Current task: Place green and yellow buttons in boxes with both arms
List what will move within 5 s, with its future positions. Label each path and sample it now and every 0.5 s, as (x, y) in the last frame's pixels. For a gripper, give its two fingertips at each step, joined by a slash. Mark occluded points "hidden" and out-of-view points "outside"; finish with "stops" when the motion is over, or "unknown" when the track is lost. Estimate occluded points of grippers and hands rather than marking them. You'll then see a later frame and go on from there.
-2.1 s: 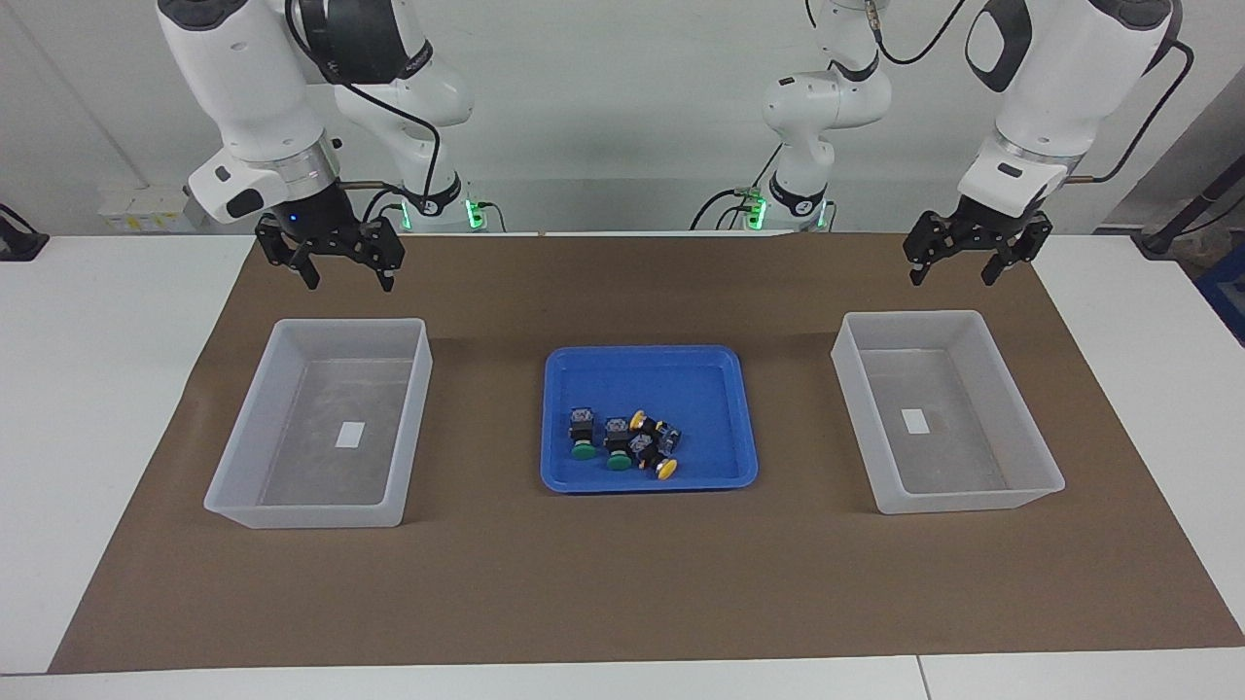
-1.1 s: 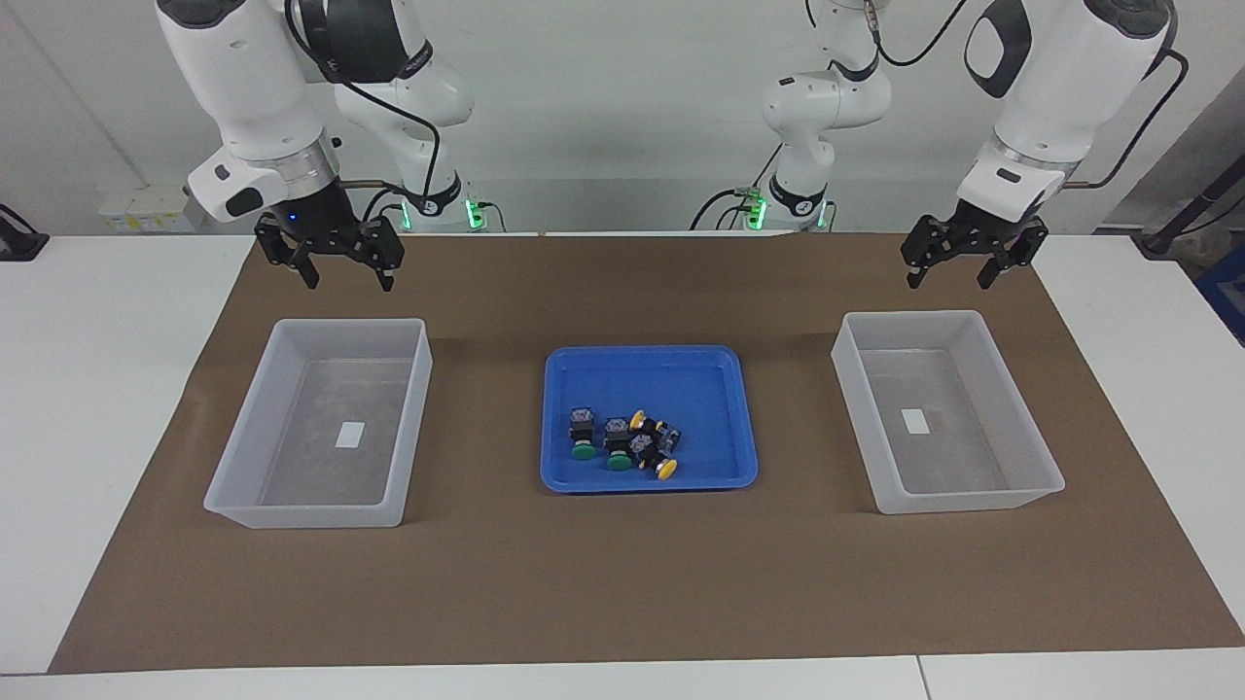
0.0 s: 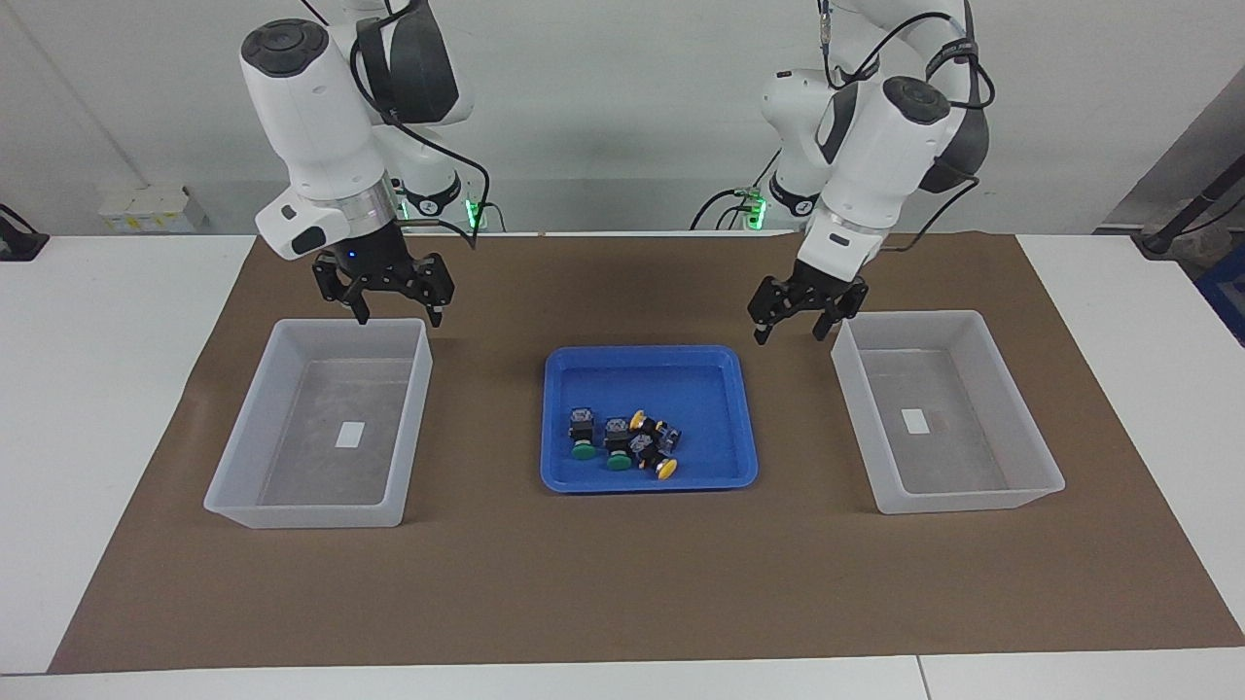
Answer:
green button: (582, 434) (582, 434) (582, 434) (582, 434) (582, 434) (582, 434) (582, 434) (582, 434) (576, 432) (485, 404) (384, 400)
yellow button: (656, 428) (656, 428) (656, 428) (656, 428) (656, 428) (656, 429) (660, 431) (693, 439) (773, 431) (887, 423) (938, 421)
robot's left gripper: (761, 343)/(814, 339) (723, 389)/(762, 372) (686, 400)/(708, 374) (658, 420)/(677, 391) (652, 435)/(668, 406) (644, 440)/(657, 417) (646, 438)/(654, 429) (675, 445)/(684, 434) (758, 432)/(768, 420) (871, 415)/(888, 407) (930, 414)/(949, 412)
robot's right gripper: (366, 320)/(433, 323) (400, 348)/(466, 350) (487, 381)/(550, 378) (510, 398)/(570, 394) (527, 404)/(584, 398) (547, 417)/(593, 409) (563, 426)/(597, 420) (563, 428)/(596, 421) (567, 427)/(589, 423) (485, 393)/(511, 394) (375, 384)/(401, 387)

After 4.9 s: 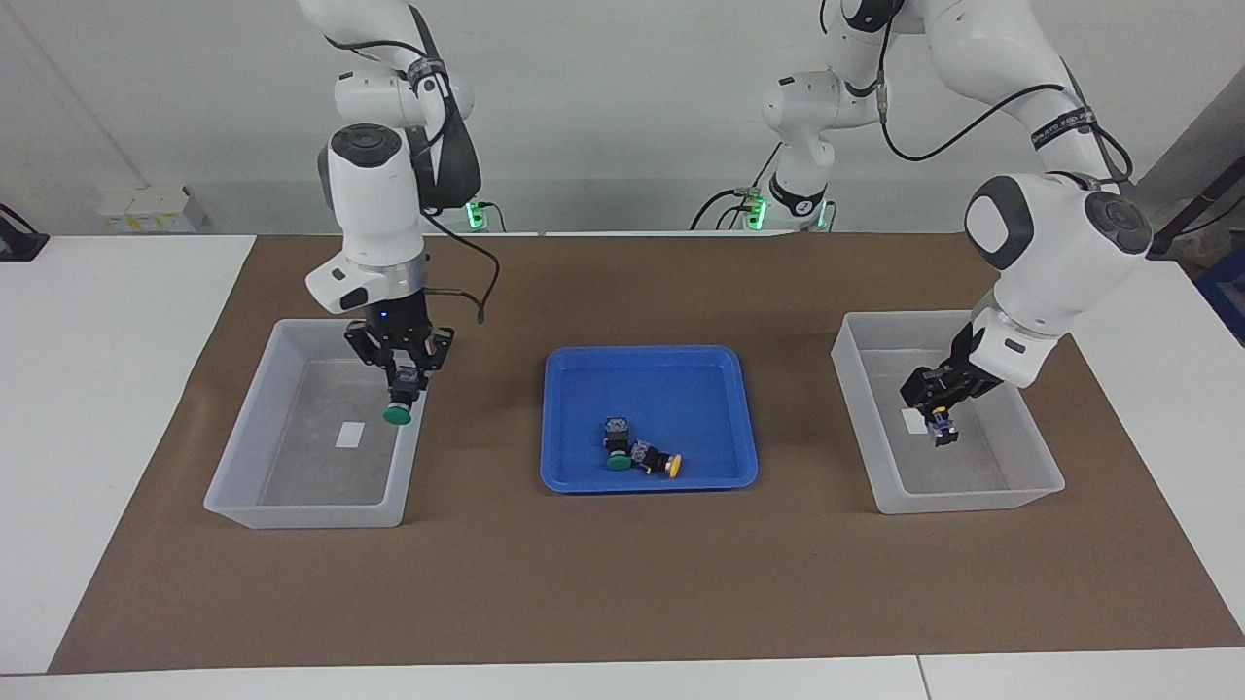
green button: (401, 397) (339, 410) (315, 452) (315, 478) stops
yellow button: (938, 422) (940, 418) (909, 436) stops
robot's left gripper: (919, 413)/(938, 410) (924, 408)/(944, 407) (922, 399)/(970, 398) (852, 402)/(893, 391) (757, 417)/(789, 400) (693, 451)/(721, 436) (678, 468)/(704, 455) (659, 467)/(685, 455) (663, 467)/(679, 460) (674, 462)/(675, 462) (675, 463)/(675, 462)
robot's right gripper: (399, 384)/(425, 386) (331, 398)/(357, 399) (305, 443)/(331, 442) (306, 473)/(332, 471) (302, 479)/(335, 476) (278, 458)/(344, 452) (329, 391)/(399, 385) (392, 383)/(458, 370) (482, 389)/(543, 378) (537, 403)/(595, 393) (547, 407)/(603, 400)

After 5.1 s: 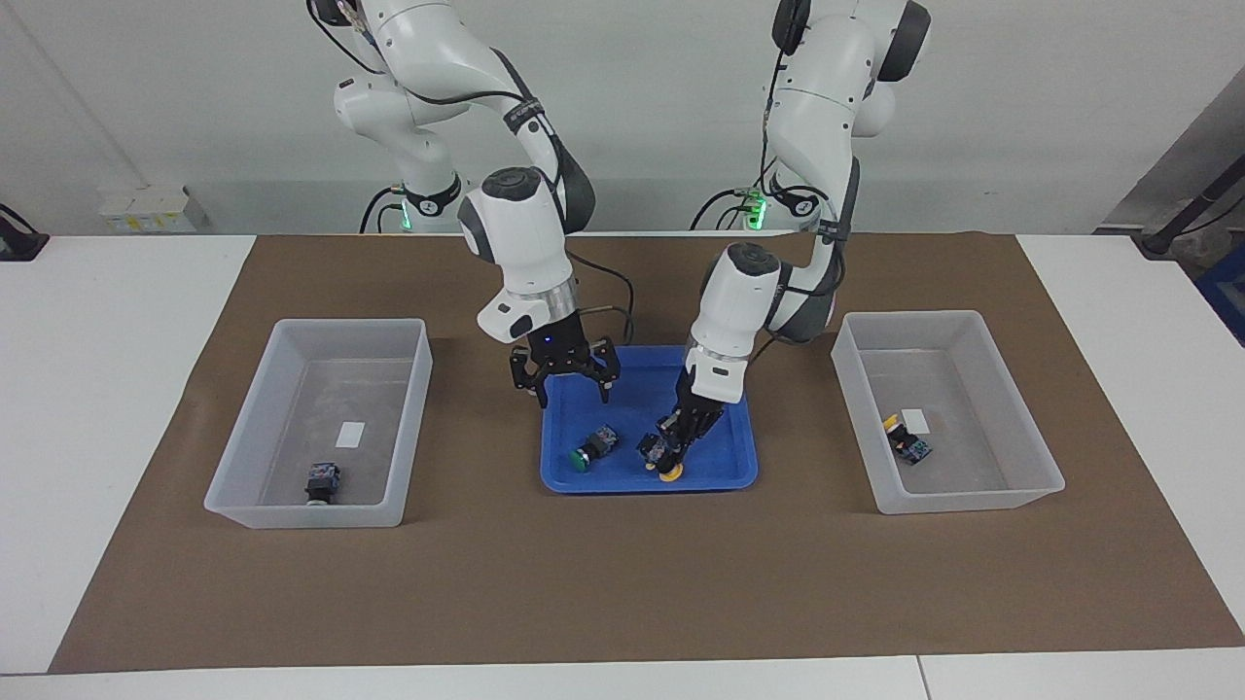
green button: (595, 447) (595, 447) (595, 447) (595, 447) (586, 438) (527, 403) (442, 373) (383, 384) (360, 417) (344, 455) (339, 472)
yellow button: (661, 457) (682, 463) (770, 454) (894, 434) (966, 421) (983, 437) (975, 457) stops
robot's left gripper: (675, 463)/(676, 463) (699, 465)/(699, 465) (788, 453)/(789, 452) (920, 429)/(921, 429) (992, 423)/(993, 423) (1012, 419)/(1039, 414) (993, 417)/(1048, 409) (961, 377)/(1018, 373) (955, 306)/(1016, 302) (912, 276)/(980, 277) (892, 284)/(960, 280)
robot's right gripper: (547, 406)/(603, 401) (560, 402)/(613, 408) (581, 420)/(629, 440) (581, 424)/(624, 449) (587, 432)/(606, 444) (537, 378)/(559, 388) (434, 357)/(458, 364) (369, 367)/(395, 368) (359, 408)/(384, 408) (338, 441)/(362, 441) (333, 458)/(358, 457)

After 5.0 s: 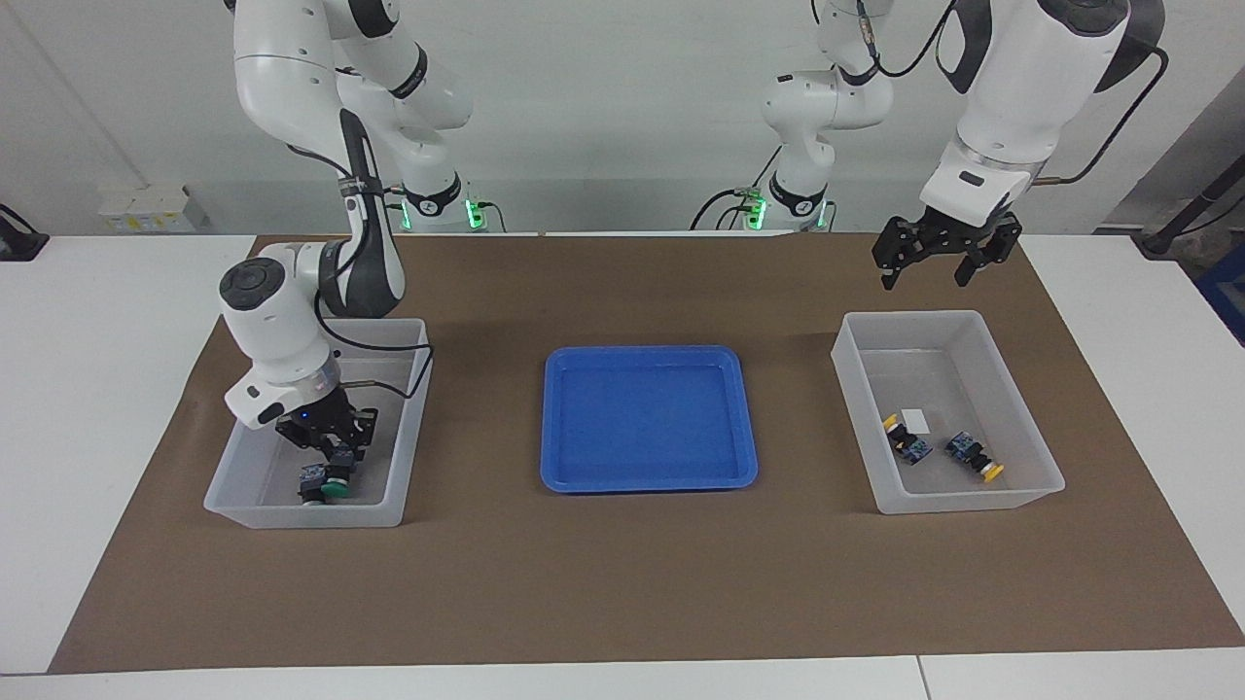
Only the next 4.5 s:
robot's left gripper: (892, 284)/(960, 280) (925, 279)/(994, 275) (926, 279)/(995, 276) (914, 284)/(981, 284) stops
robot's right gripper: (333, 458)/(358, 457) (331, 466)/(356, 462) (331, 473)/(356, 468) (322, 480)/(352, 475) (287, 472)/(350, 464) (251, 406)/(320, 403) (248, 320)/(320, 323) (289, 286)/(361, 289) (294, 284)/(366, 285) (292, 276)/(364, 277)

